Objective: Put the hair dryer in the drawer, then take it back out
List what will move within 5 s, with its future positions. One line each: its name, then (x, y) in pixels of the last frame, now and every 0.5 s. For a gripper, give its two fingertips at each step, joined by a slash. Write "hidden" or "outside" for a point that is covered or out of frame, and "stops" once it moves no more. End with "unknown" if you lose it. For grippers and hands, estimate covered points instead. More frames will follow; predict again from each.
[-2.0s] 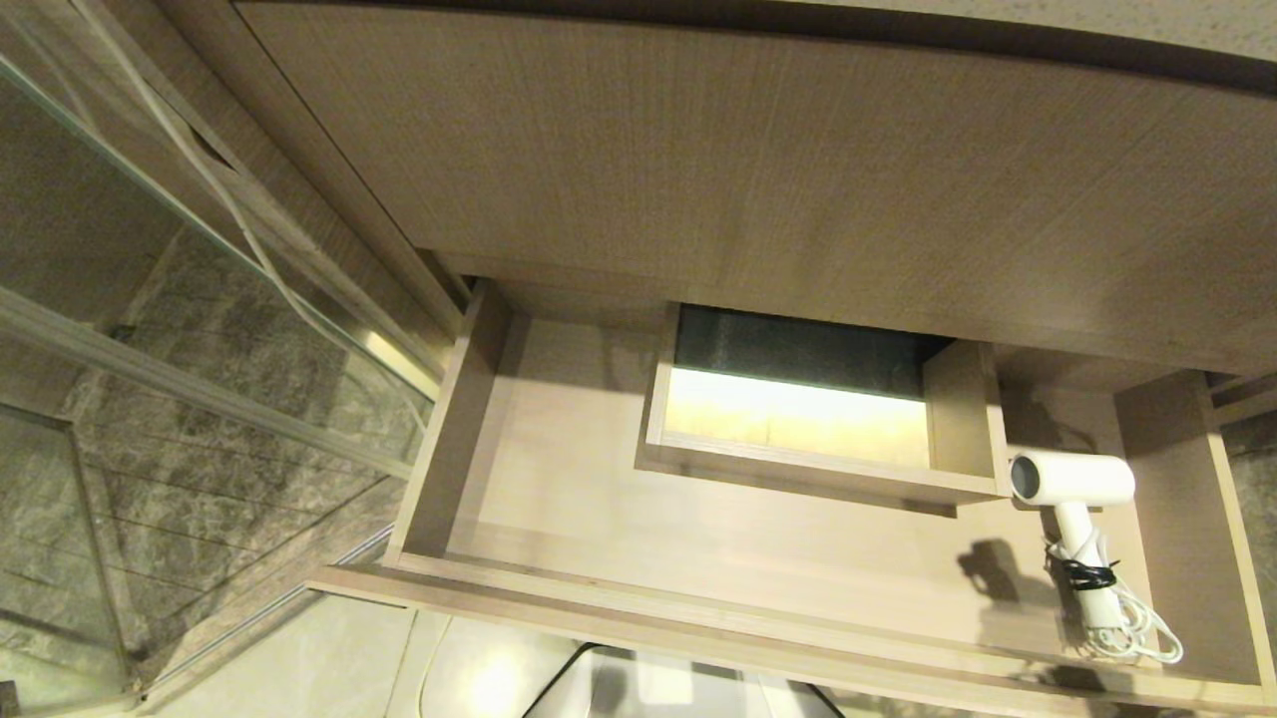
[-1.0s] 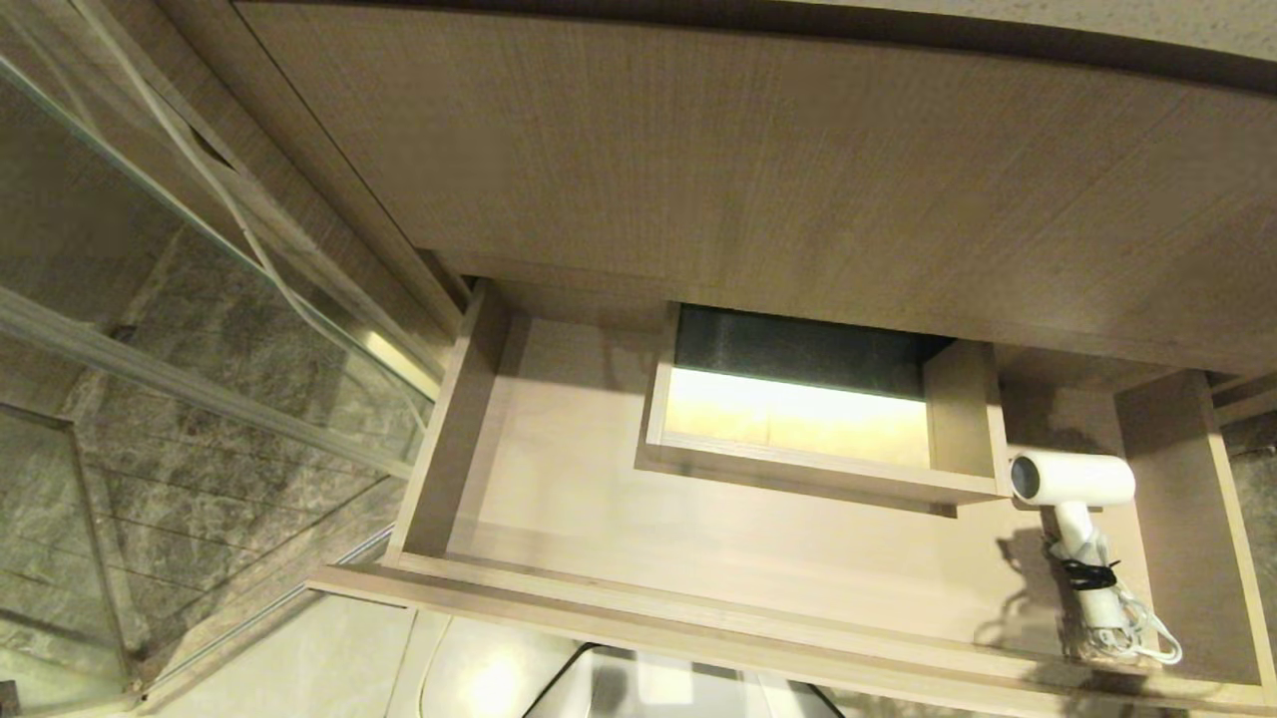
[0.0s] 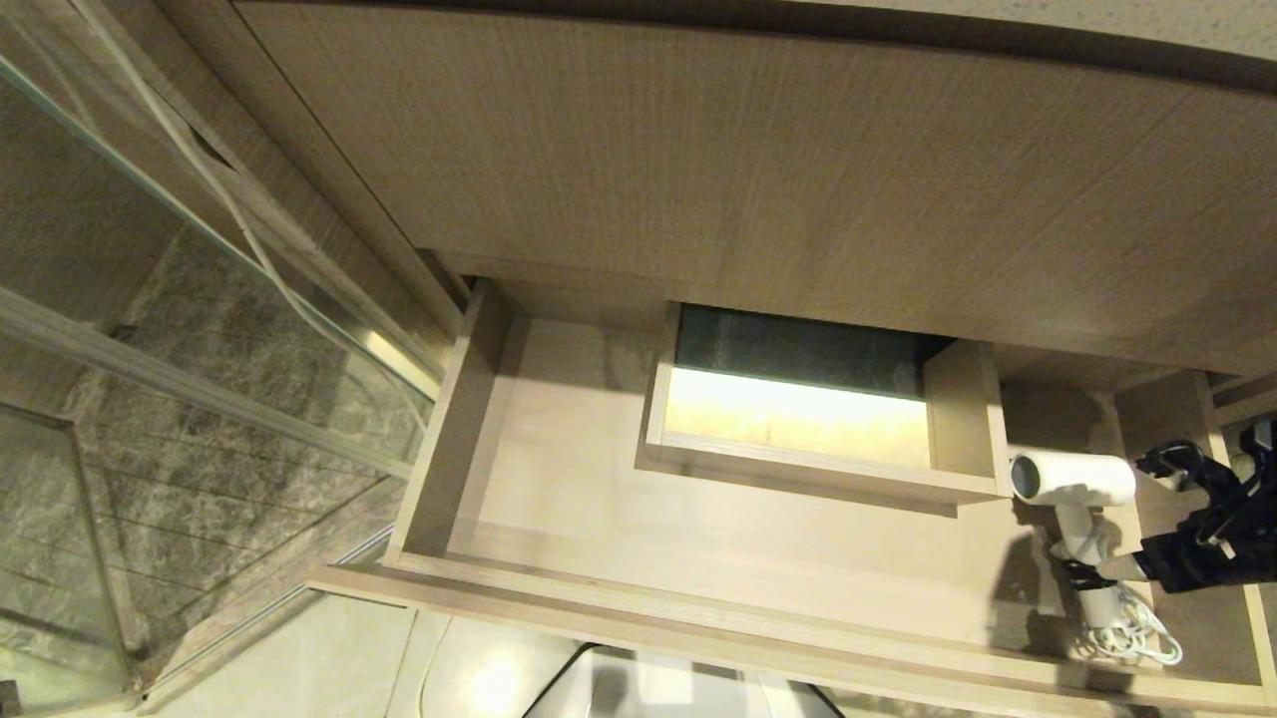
white hair dryer: (1085, 543) (1085, 543) (1086, 542) (1087, 540) (1091, 535) (1105, 520) (1118, 506) (1135, 496) (1158, 494) (1196, 504) (1232, 521)
robot's right gripper: (1104, 582)/(1176, 566) (1082, 583)/(1154, 568) (1044, 558)/(1108, 541) (1036, 528)/(1100, 508) (1040, 526)/(1092, 510) (1064, 510)/(1088, 502) (1083, 492)/(1108, 484) (1099, 482)/(1126, 474) (1122, 479)/(1151, 469) (1157, 492)/(1189, 481) (1202, 523)/(1239, 508)

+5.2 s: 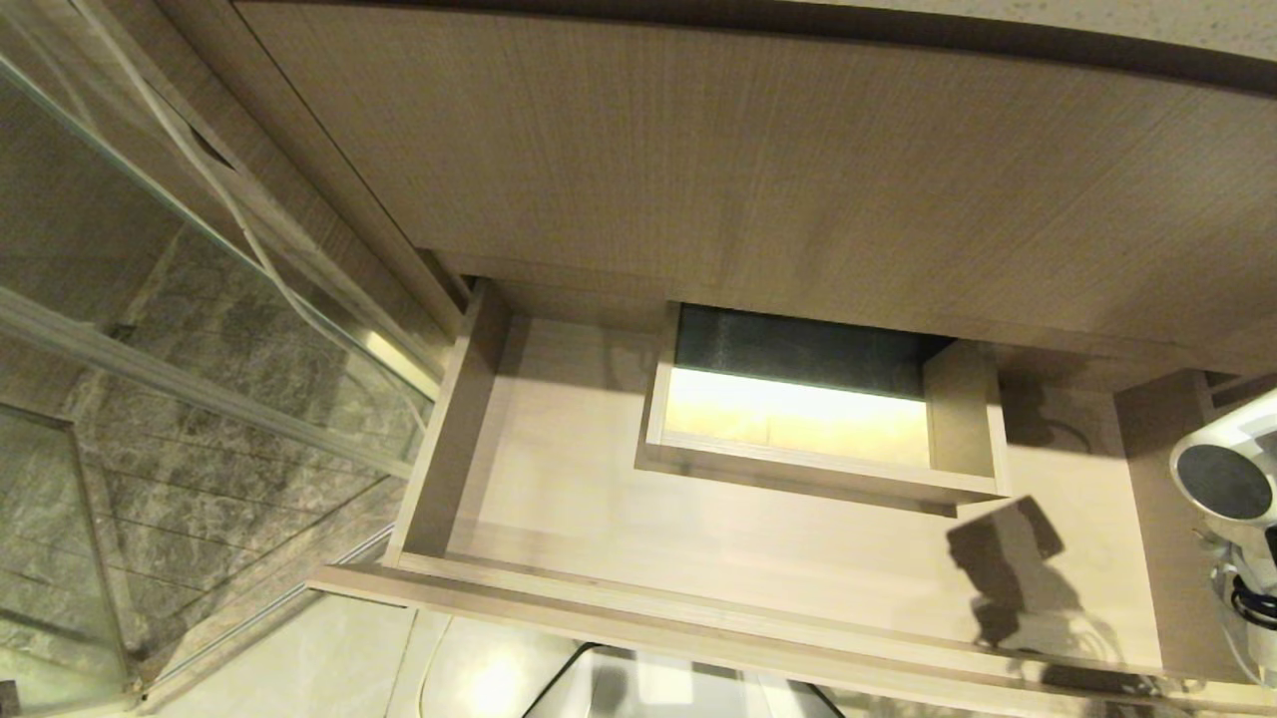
white hair dryer: (1245, 525) (1255, 538) (1259, 544) (1259, 546) (1260, 550) (1261, 555) (1261, 556) (1261, 557) (1261, 562) (1259, 571) (1259, 577)
light wooden drawer: (818, 503) (818, 503) (818, 503) (811, 503) (800, 506) (790, 513) (783, 520) (778, 523) (775, 524) (749, 518) (667, 512)
robot's right gripper: (1220, 528)/(1260, 511) (1245, 554)/outside (1251, 566)/outside (1253, 563)/outside (1254, 565)/outside (1255, 566)/outside (1256, 565)/outside (1256, 567)/outside (1256, 573)/outside (1236, 578)/outside (1234, 586)/(1275, 561)

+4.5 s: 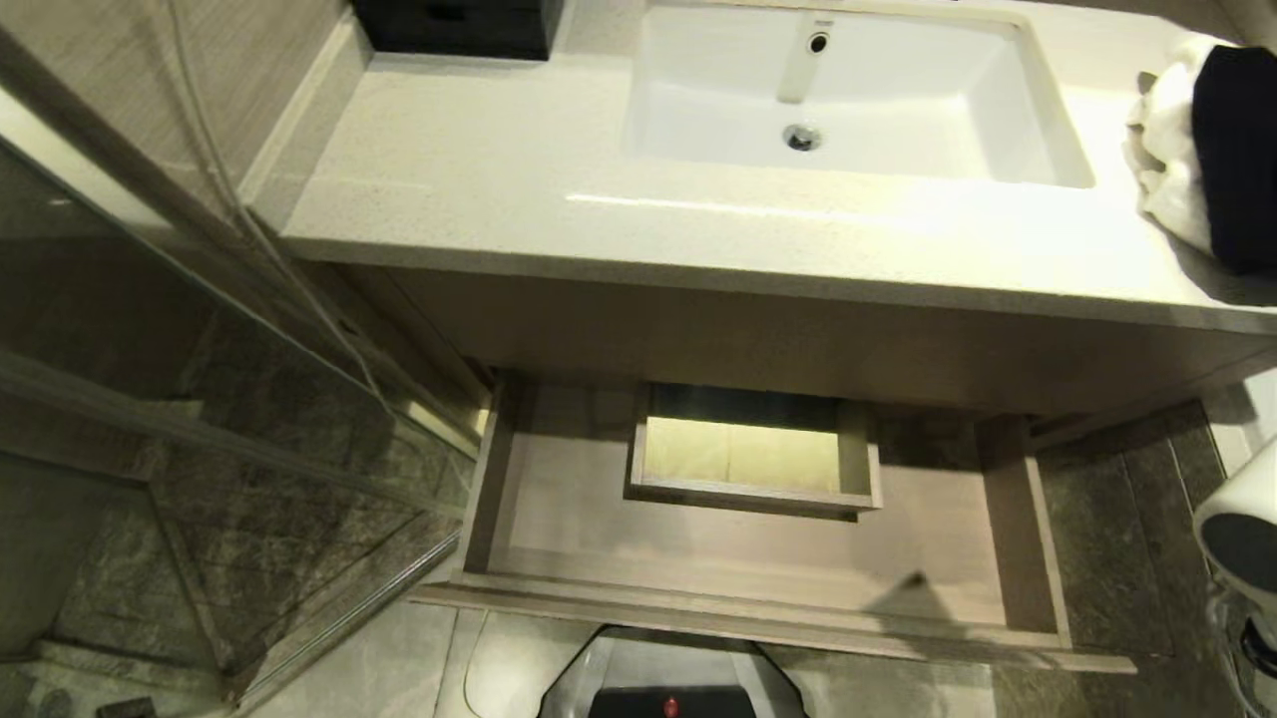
white hair dryer: (1259, 570) (1259, 576) (1258, 579) (1257, 580) (1255, 580) (1253, 583) (1250, 585) (1248, 588) (1250, 590) (1258, 521) (1264, 421)
light wooden drawer: (754, 519) (672, 513) (685, 518) (745, 530) (806, 541) (852, 559) (896, 577) (923, 601) (932, 625) stops
robot's right gripper: (1237, 578)/outside (1235, 584)/(1275, 559) (1233, 588)/(1274, 563) (1232, 598)/(1273, 572) (1232, 598)/(1273, 573) (1229, 598)/(1269, 573) (1219, 607)/(1256, 580) (1216, 606)/(1253, 578) (1222, 601)/(1259, 572) (1254, 563)/outside outside

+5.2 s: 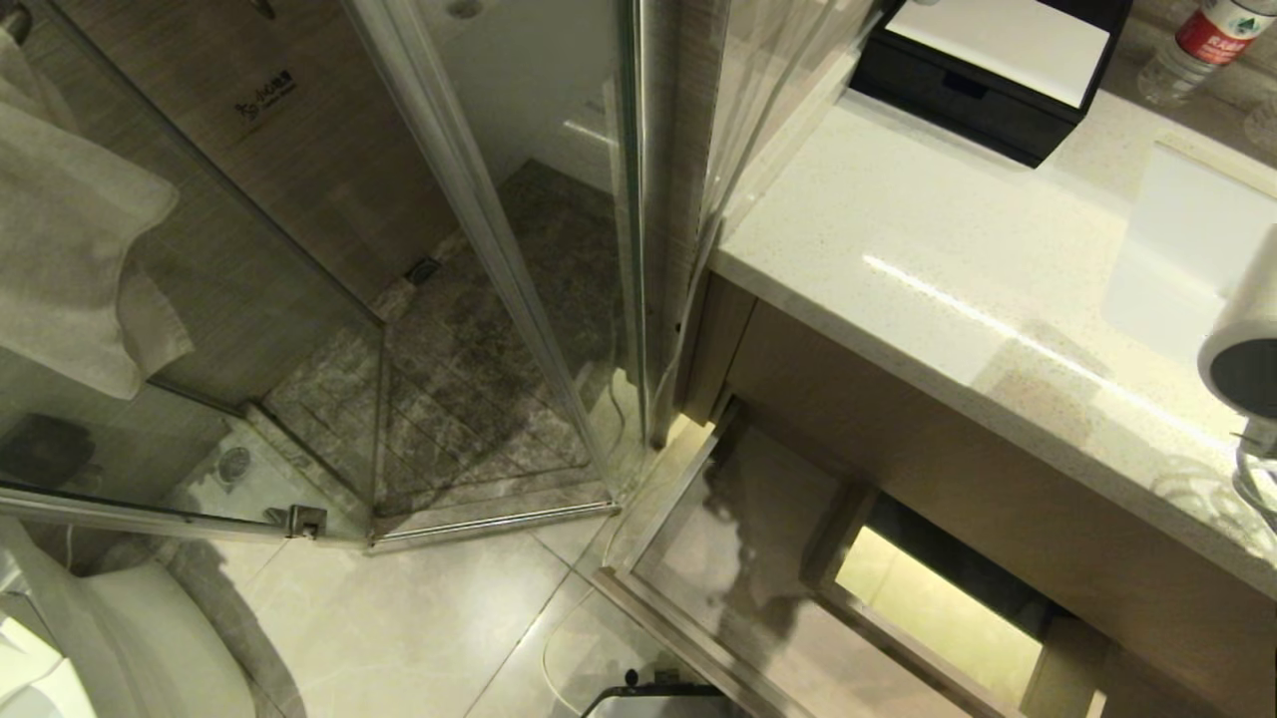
white hair dryer: (1263, 391) (1218, 319) (1168, 301) (1119, 310) (1107, 311) (1098, 307) (1095, 307) (1095, 307) (1095, 307) (1091, 296) (1067, 241)
light wooden drawer: (934, 634) (934, 634) (934, 634) (934, 634) (934, 634) (934, 634) (934, 634) (934, 634) (934, 634) (932, 629) (922, 599)
robot's right gripper: (1259, 406)/outside (1169, 325)/(1201, 290) (1095, 310)/(1124, 281) (1047, 314)/(1073, 287) (1041, 312)/(1066, 287) (1035, 319)/(1077, 279) (1053, 314)/(1125, 254) (1115, 335)/(1191, 276) (1219, 355)/(1222, 353) (1266, 453)/(1269, 451) outside

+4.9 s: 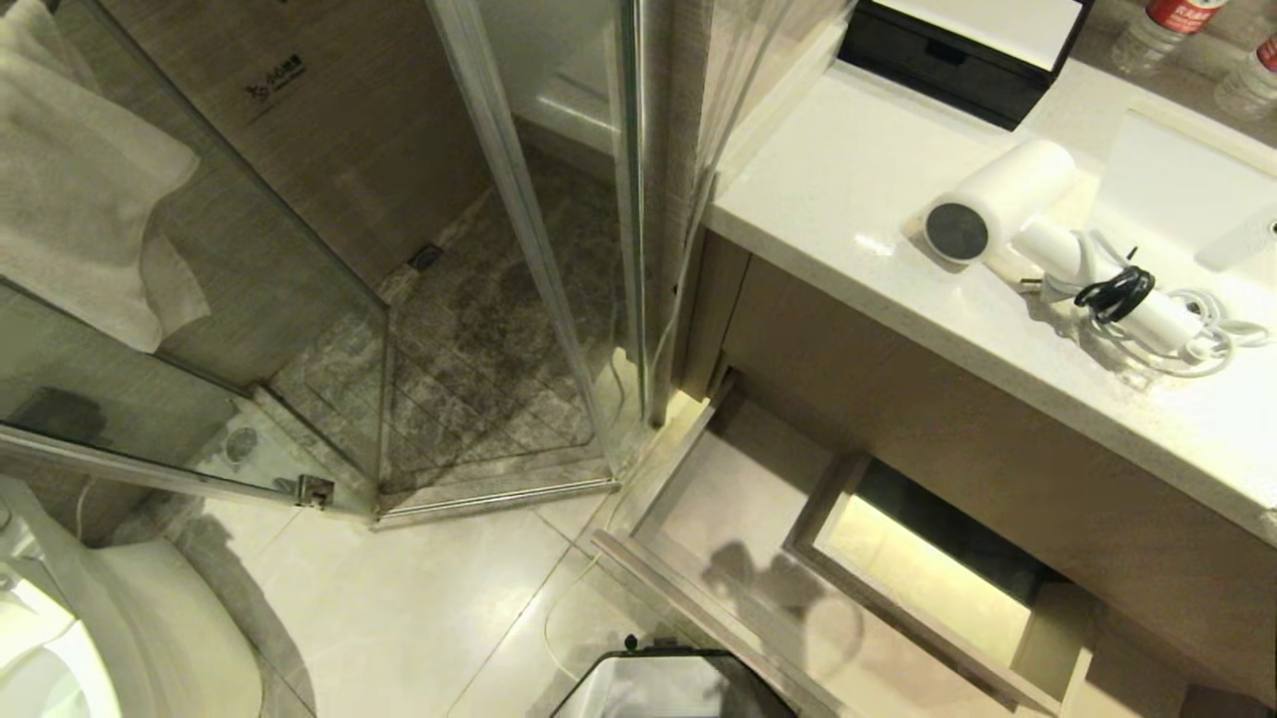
white hair dryer: (1072, 249) (1040, 191) (1029, 158) (1051, 129) (1080, 93) (1113, 57) (1196, 12) hidden hidden hidden hidden
light wooden drawer: (924, 604) (913, 570) (911, 550) (918, 546) (927, 541) (937, 536) (952, 531) (967, 539) (978, 547) (960, 539) (877, 505)
robot's right gripper: outside outside outside (1275, 632)/outside (1271, 640)/(1274, 638) (1269, 642)/(1272, 640) (1269, 644)/(1273, 642) (1266, 654)/(1269, 651) (1256, 677)/(1259, 674) (1252, 691)/(1255, 688) (1249, 701)/(1251, 698)

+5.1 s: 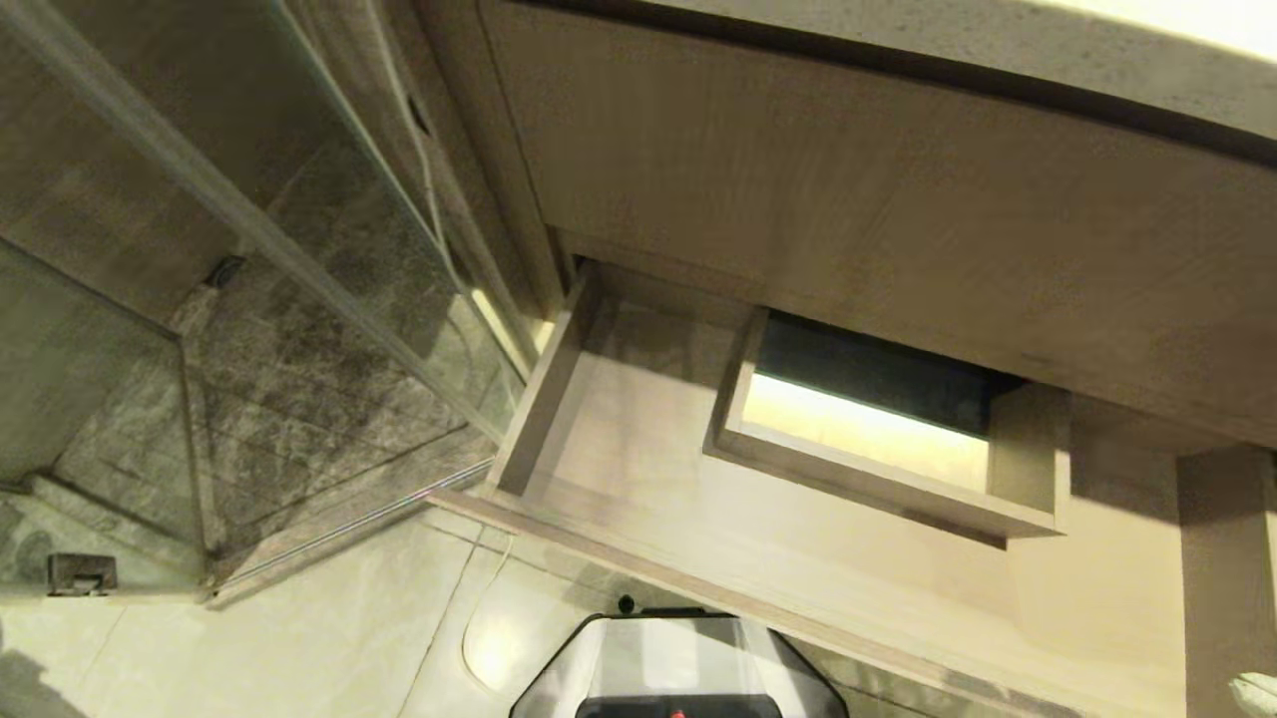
light wooden drawer: (862, 499) (766, 474) (752, 471) (752, 471) (752, 471) (752, 471) (752, 468) (749, 425) (743, 359) (740, 327) (740, 325)
robot's right gripper: (1248, 701)/(1251, 699) (1243, 700)/(1246, 697) outside outside outside outside (1170, 671)/(1172, 670) (1125, 562)/(1128, 562) (1102, 419)/(1104, 418) (1124, 442)/(1126, 441) (1227, 473)/(1230, 472)

